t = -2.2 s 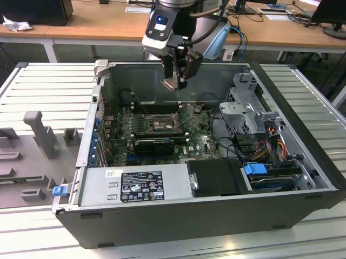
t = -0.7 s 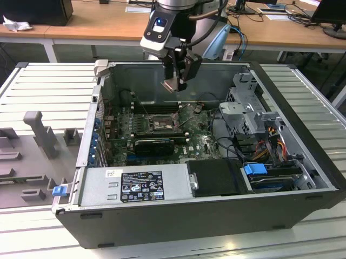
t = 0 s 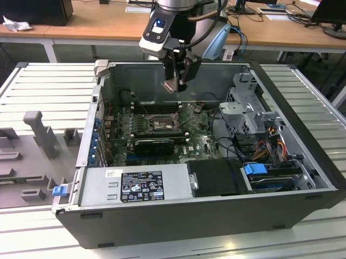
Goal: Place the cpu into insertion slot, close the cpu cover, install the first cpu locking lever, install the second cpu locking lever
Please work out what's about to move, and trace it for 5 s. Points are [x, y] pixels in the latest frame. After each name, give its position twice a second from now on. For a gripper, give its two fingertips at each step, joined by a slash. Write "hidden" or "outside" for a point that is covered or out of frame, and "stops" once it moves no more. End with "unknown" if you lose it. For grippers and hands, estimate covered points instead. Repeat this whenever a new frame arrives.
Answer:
square silver CPU: [172, 85] [172, 85] [173, 86] [173, 87] [173, 87] [173, 88] [172, 90] [172, 93] [171, 94] [171, 98] [169, 103]
gripper: [180, 91]/[170, 81] [180, 92]/[170, 82] [180, 92]/[171, 82] [180, 93]/[171, 83] [180, 94]/[171, 84] [180, 95]/[171, 84] [179, 98]/[172, 87] [176, 99]/[170, 88] [175, 101]/[171, 90] [175, 105]/[170, 94] [173, 110]/[171, 99]

